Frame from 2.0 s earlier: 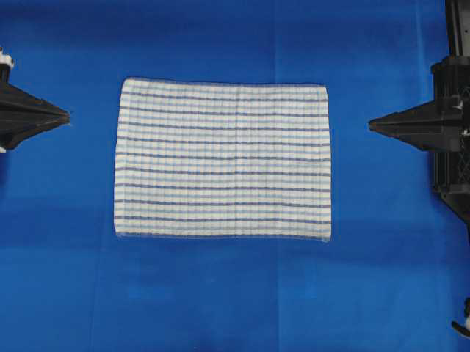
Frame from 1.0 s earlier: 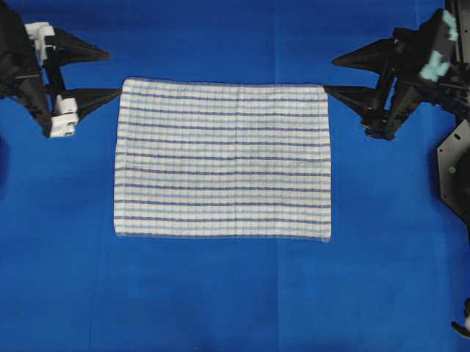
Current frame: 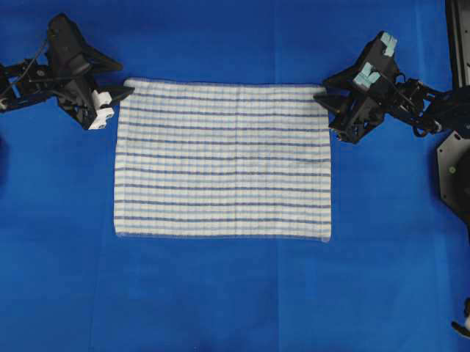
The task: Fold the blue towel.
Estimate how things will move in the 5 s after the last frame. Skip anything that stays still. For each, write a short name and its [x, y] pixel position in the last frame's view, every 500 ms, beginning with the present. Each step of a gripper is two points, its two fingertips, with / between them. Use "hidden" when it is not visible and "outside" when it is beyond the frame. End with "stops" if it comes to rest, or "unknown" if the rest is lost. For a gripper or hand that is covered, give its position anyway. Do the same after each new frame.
blue-striped white towel: [223, 159] [223, 159] [223, 159] [224, 165] [224, 173] [223, 184] [222, 195] stops
robot's left gripper: [121, 68]/[134, 91] [129, 82]/[131, 87] [131, 80]/[134, 85] [131, 84]/[133, 89] [119, 132]/[120, 138] [109, 182]/[108, 188] [115, 200]/[114, 206] [113, 192]/[109, 221] [116, 161]/[113, 204] [128, 134]/[130, 175] [129, 151]/[132, 170]
robot's right gripper: [316, 97]/[329, 81] [319, 95]/[321, 91] [318, 93]/[321, 90] [319, 91]/[321, 87] [323, 128]/[325, 124] [328, 186]/[329, 181] [324, 206]/[325, 201] [328, 232]/[331, 201] [317, 209]/[324, 170] [312, 172]/[325, 137] [312, 173]/[320, 152]

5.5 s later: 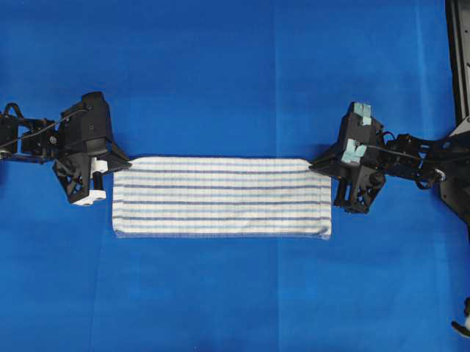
blue-striped white towel: [222, 197] [222, 188] [224, 167] [227, 150] [255, 141] [279, 137] [283, 141] [262, 142] [245, 141] [230, 147] [223, 153]
robot's left gripper: [129, 162]/[129, 166] [127, 158]/[127, 162] [118, 163]/[118, 167] [154, 187]/[153, 191] [229, 220]/[228, 225] [282, 241]/[282, 245] [294, 243]/[294, 248] [265, 237]/[265, 241] [248, 229]/[248, 242] [235, 215]/[235, 257] [192, 173]/[192, 215]
robot's right gripper: [316, 167]/[316, 165] [317, 162]/[318, 160] [329, 164]/[329, 162] [305, 122]/[306, 119] [305, 74]/[306, 71] [311, 49]/[312, 47] [296, 47]/[297, 44] [257, 42]/[258, 40] [232, 44]/[233, 42] [215, 67]/[231, 26] [240, 65]/[256, 24]

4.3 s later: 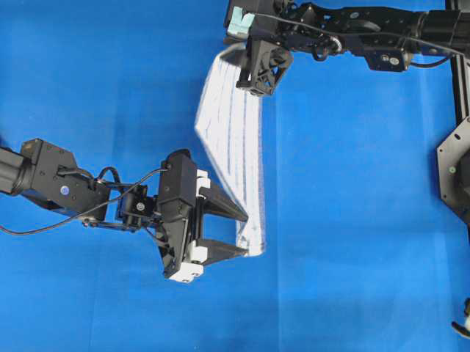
blue-striped white towel: [234, 143] [223, 153] [223, 153] [223, 153] [223, 153] [223, 153] [224, 149] [225, 146] [226, 141] [228, 147] [226, 184]
robot's left gripper: [246, 217]/[246, 255] [205, 204]/[203, 248] [180, 121]/[184, 163] [177, 88]/[185, 128] [179, 35]/[196, 69] [188, 34]/[206, 64] [197, 51]/[201, 58] [203, 53]/[205, 57] [201, 45]/[203, 49] [205, 67]/[207, 72] [199, 156]/[199, 161]
robot's right gripper: [217, 62]/[228, 32] [223, 64]/[239, 23] [267, 70]/[285, 29] [271, 67]/[290, 28] [259, 60]/[281, 28] [249, 65]/[272, 37] [256, 60]/[265, 50] [258, 59]/[261, 55] [261, 46]/[265, 42] [265, 65]/[268, 61] [267, 155]/[268, 150]

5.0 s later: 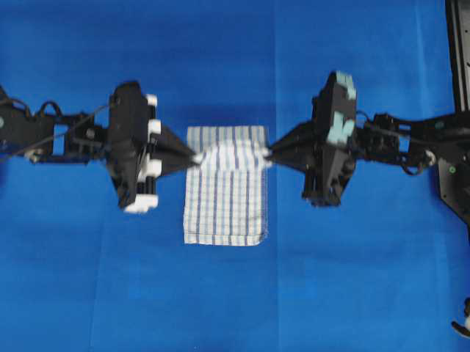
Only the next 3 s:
blue-striped white towel: [226, 185] [226, 190] [225, 192] stops
robot's left gripper: [199, 157]/[199, 163] [196, 208]/[196, 214] [197, 213]/[197, 219] [197, 192]/[194, 241] [172, 182]/[162, 237] [119, 153]/[106, 210] [85, 143]/[72, 197]
robot's right gripper: [267, 157]/[268, 151] [265, 196]/[267, 191] [263, 210]/[265, 198] [259, 227]/[266, 186] [287, 219]/[286, 171] [358, 198]/[350, 144] [373, 187]/[368, 138]

